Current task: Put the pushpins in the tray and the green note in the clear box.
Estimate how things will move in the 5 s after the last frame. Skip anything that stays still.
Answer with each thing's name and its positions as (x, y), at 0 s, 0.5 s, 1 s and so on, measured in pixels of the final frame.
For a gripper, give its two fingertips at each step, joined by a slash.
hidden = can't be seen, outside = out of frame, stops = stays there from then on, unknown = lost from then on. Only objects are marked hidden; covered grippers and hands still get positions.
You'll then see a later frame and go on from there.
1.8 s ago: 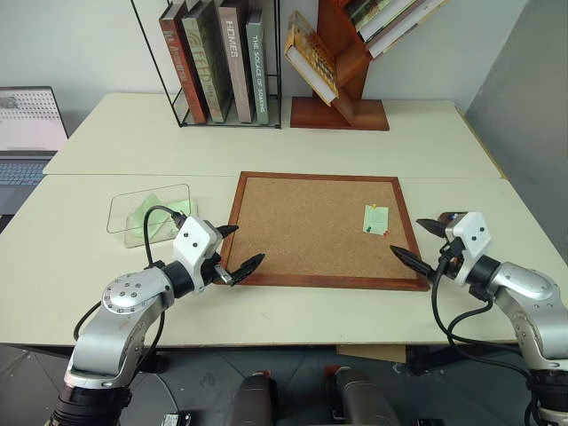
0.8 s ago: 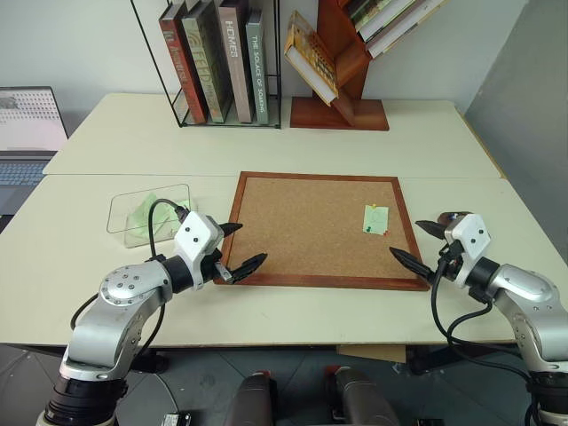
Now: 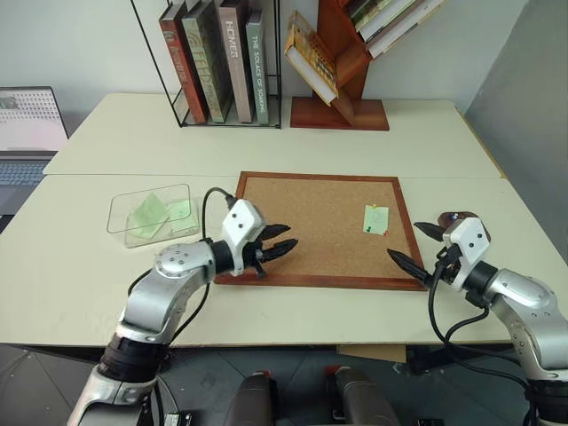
left gripper: (291, 228)/(298, 241) (320, 228)/(321, 231) (317, 239)/(317, 241) stops
right gripper: (413, 224)/(387, 248) (402, 217)/(375, 244) (399, 189)/(365, 209) (385, 199)/(363, 211) (377, 202)/(368, 207) (375, 199)/(372, 201) (391, 189)/(388, 192) (449, 202)/(446, 205) (467, 221)/(465, 224) (450, 221)/(440, 228) (412, 221)/(396, 231)

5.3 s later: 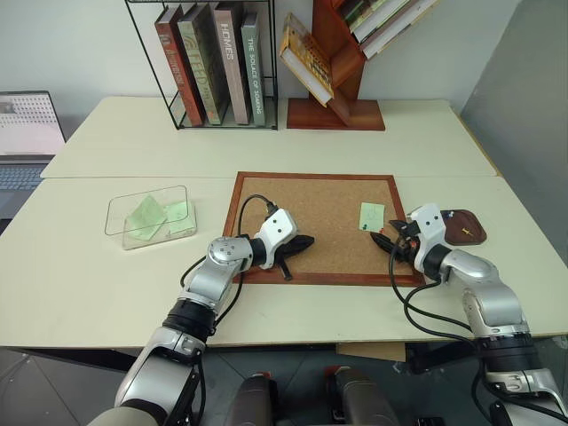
red pushpin: (381, 230) hidden hidden hidden hidden hidden hidden (453, 230) stops
left gripper: (314, 237)/(314, 241) (313, 237)/(313, 241) (312, 237)/(312, 241) (311, 237)/(311, 241) (312, 237)/(312, 241) (312, 237)/(312, 241) (313, 237)/(313, 241) (313, 237)/(313, 241) (312, 237)/(312, 241) (312, 237)/(312, 241) (310, 226)/(315, 232)
right gripper: (389, 221)/(370, 233) (388, 218)/(377, 226) (390, 213)/(384, 218) (391, 208)/(390, 210) (443, 218)/(442, 221) (458, 223)/(451, 229) (430, 222)/(418, 232) (381, 223)/(367, 234) (370, 223)/(361, 230) (362, 224)/(359, 227) (359, 219)/(356, 223)

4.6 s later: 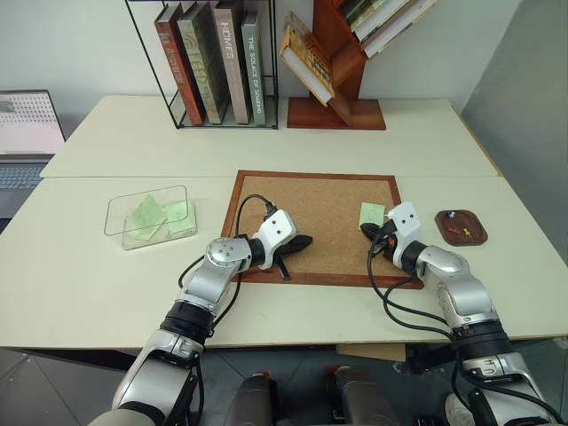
green note: (371, 218) (366, 213) (360, 207) (357, 205) (353, 203) (350, 203) (348, 204) (342, 203) (335, 200) stops
left gripper: (312, 237)/(312, 241) (310, 223)/(315, 230) (307, 209)/(318, 219) (324, 204)/(333, 211) (347, 202)/(350, 206) (352, 202)/(352, 205) (348, 204)/(348, 206) (340, 200)/(340, 203) (334, 196)/(334, 200) stops
right gripper: (362, 224)/(359, 227) (358, 218)/(355, 221) (353, 212)/(351, 216) (349, 213)/(347, 217) (345, 216)/(343, 219) (341, 217)/(340, 221) (338, 219)/(337, 224) (382, 220)/(379, 224) (450, 220)/(448, 224) (455, 222)/(453, 225) (464, 218)/(461, 222)

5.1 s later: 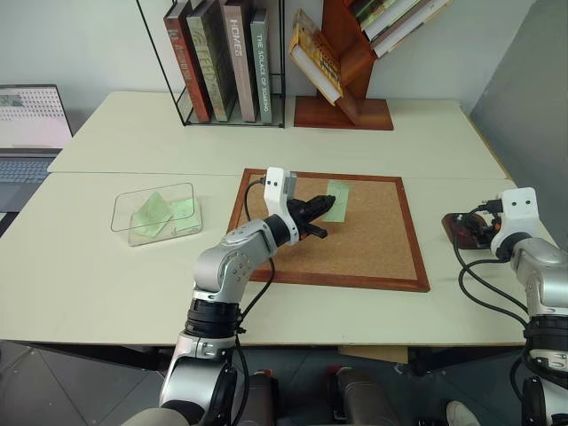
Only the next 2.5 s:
green note: (335, 201) (335, 200) (319, 180) (183, 198) (130, 207) (153, 215)
left gripper: (335, 196)/(335, 200) (335, 194)/(335, 198) (317, 175)/(317, 178) (177, 193)/(180, 196) (125, 203)/(128, 205) (120, 200)/(143, 195)
right gripper: (467, 217)/(463, 222) (470, 219)/(461, 225) (472, 182)/(446, 191) (387, 190)/(370, 209) (348, 197)/(336, 221) (346, 201)/(334, 226)

